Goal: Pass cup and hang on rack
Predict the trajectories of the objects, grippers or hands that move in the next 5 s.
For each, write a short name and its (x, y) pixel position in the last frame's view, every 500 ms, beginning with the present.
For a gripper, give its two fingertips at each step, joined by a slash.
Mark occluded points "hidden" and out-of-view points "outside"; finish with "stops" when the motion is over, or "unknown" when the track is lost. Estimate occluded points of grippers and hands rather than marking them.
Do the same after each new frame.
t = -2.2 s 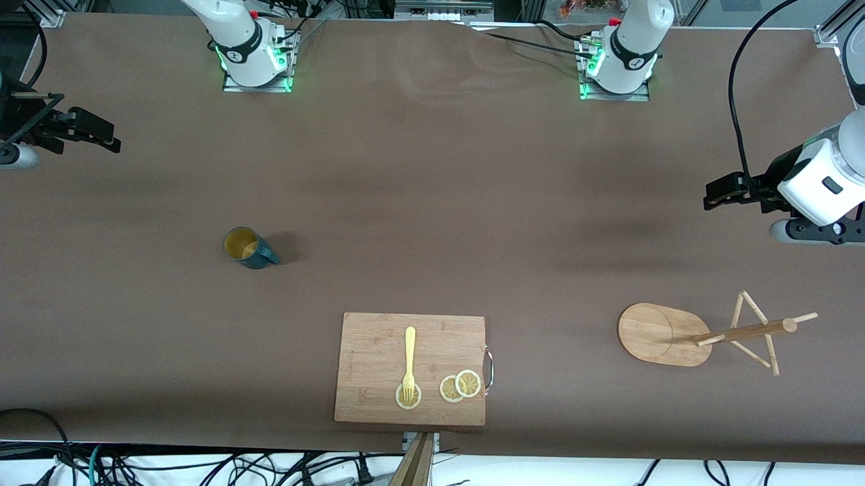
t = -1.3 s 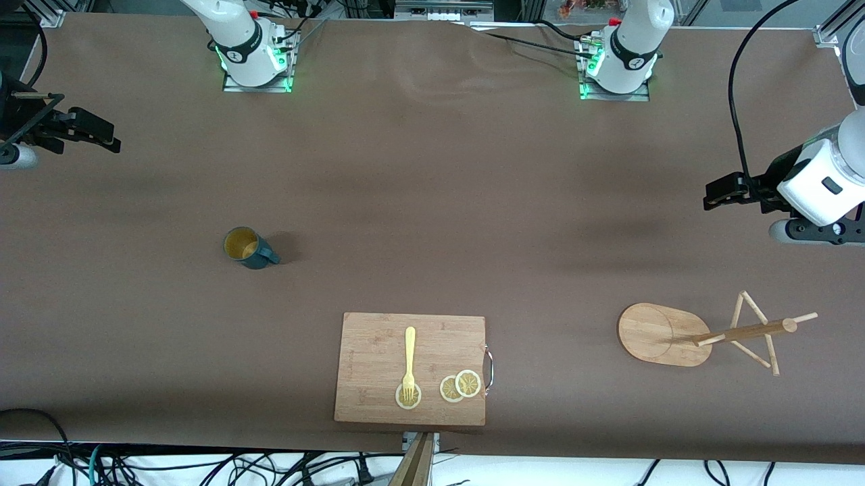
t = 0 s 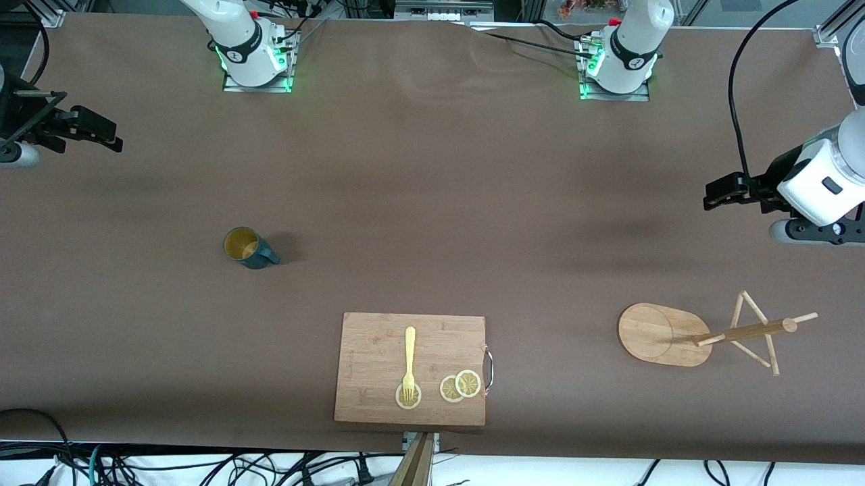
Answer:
teal mug with yellow interior: (250, 248) (250, 248) (250, 248) (250, 248) (250, 248) (250, 248) (248, 247) (251, 243) (260, 217) (339, 199) (409, 191)
robot's right gripper: (66, 148)/(119, 147) (85, 148)/(136, 146) (129, 183)/(178, 179) (170, 221)/(211, 224) (201, 232)/(236, 240) (205, 234)/(233, 244) (220, 239)/(229, 242) (228, 239)/(229, 239) (225, 214)/(227, 214) (291, 188)/(292, 188) (408, 192)/(410, 192)

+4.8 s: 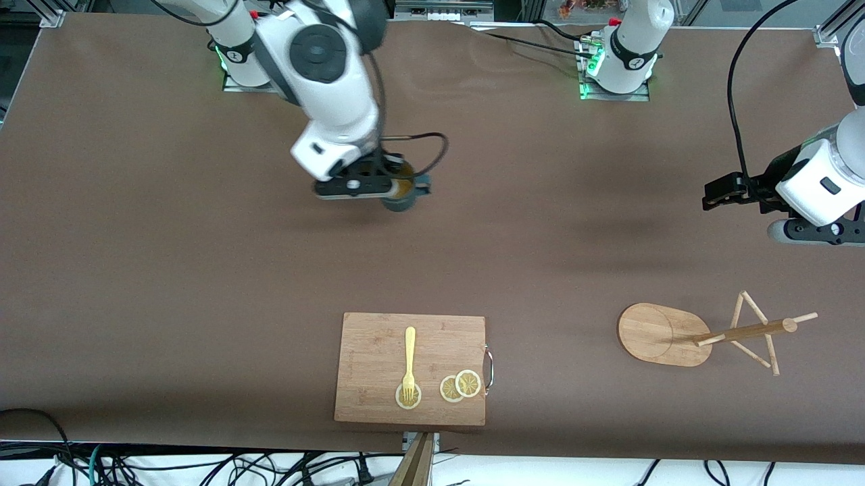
teal mug with yellow interior: (400, 188) (428, 200) (456, 212) (473, 219) stops
robot's left gripper: (706, 204)/(758, 207) (706, 204)/(758, 207) (707, 205)/(759, 207) (711, 194)/(763, 197) (697, 178)/(742, 202) (653, 161)/(674, 199) (606, 173)/(613, 212) (568, 185)/(571, 223) (535, 198)/(537, 234) (515, 205)/(518, 238) (508, 206)/(511, 238)
robot's right gripper: (372, 185)/(374, 185) (447, 210)/(449, 210) (454, 214)/(456, 213) (455, 220)/(457, 219) (450, 223)/(467, 221) (411, 218)/(452, 218) (329, 200)/(376, 200) (253, 206)/(302, 200) (204, 216)/(253, 203) (169, 225)/(216, 210) (147, 215)/(192, 202)

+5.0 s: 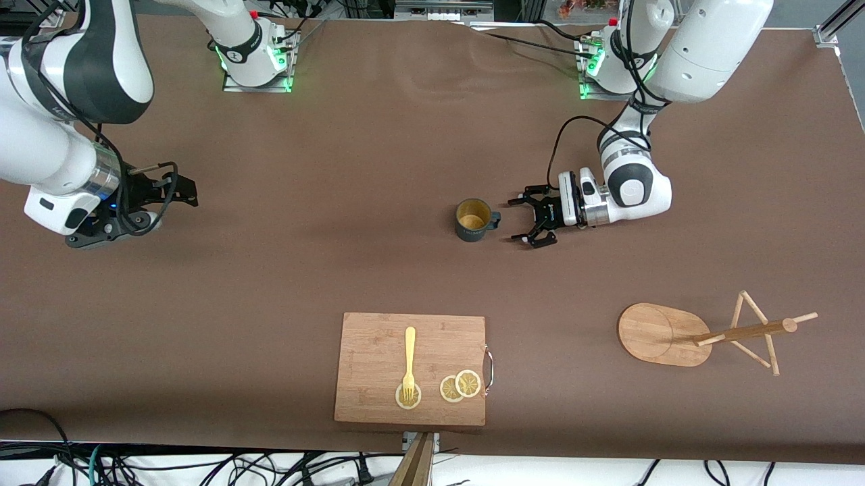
teal mug with yellow interior: (474, 220) (474, 220) (474, 220) (474, 220) (474, 221) (482, 225) (500, 229) (568, 208) (646, 208) (692, 218) (706, 230)
robot's left gripper: (508, 206)/(511, 238) (497, 206)/(502, 239) (493, 207)/(499, 240) (487, 205)/(493, 236) (484, 216)/(486, 225) (489, 223)/(491, 230) (511, 218)/(513, 227) (583, 189)/(585, 198) (657, 185)/(659, 193) (700, 191)/(700, 196) (715, 202)/(710, 204)
robot's right gripper: (147, 215)/(193, 202) (141, 204)/(185, 192) (103, 181)/(152, 178) (74, 172)/(127, 172) (58, 163)/(112, 164) (62, 165)/(116, 165) (65, 165)/(118, 165) (67, 165)/(120, 165) stops

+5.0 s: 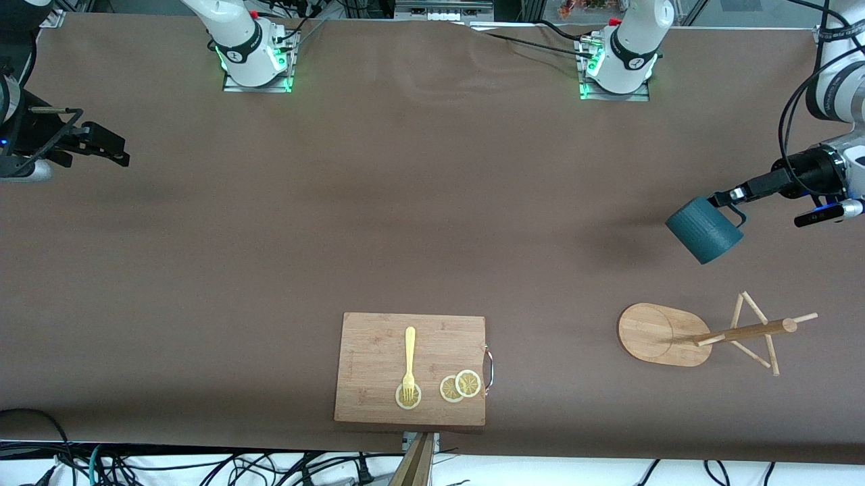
teal mug with yellow interior: (705, 229) (718, 248) (734, 267) (743, 283) (743, 293) (742, 299) (739, 300) stops
robot's left gripper: (714, 201)/(709, 204) (729, 221)/(720, 222) (750, 240)/(740, 241) (755, 257)/(744, 258) (750, 268)/(739, 268) (750, 273)/(739, 274) (756, 276)/(729, 278) (749, 260)/(710, 264) (728, 215)/(704, 220) (747, 181)/(739, 190) (758, 198)/(782, 206)

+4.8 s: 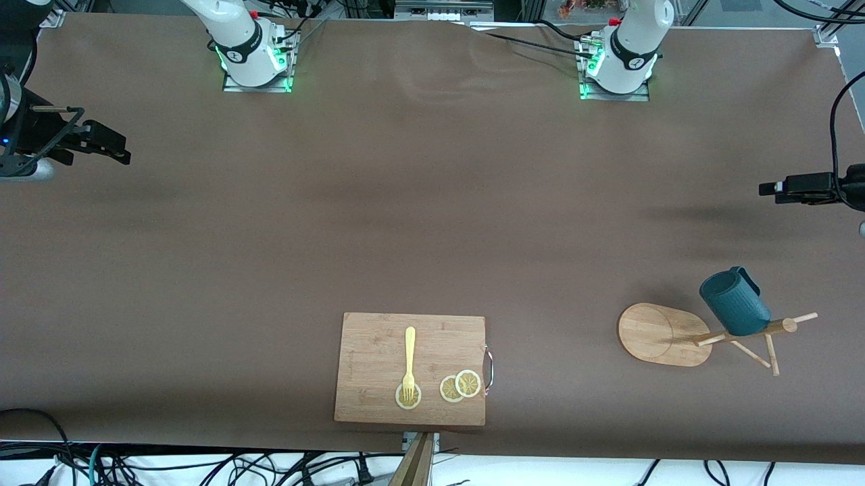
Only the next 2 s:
robot's left gripper: (759, 190)/(774, 198) (754, 205)/(790, 211) (754, 188)/(804, 195) (760, 171)/(815, 176) (736, 171)/(790, 176)

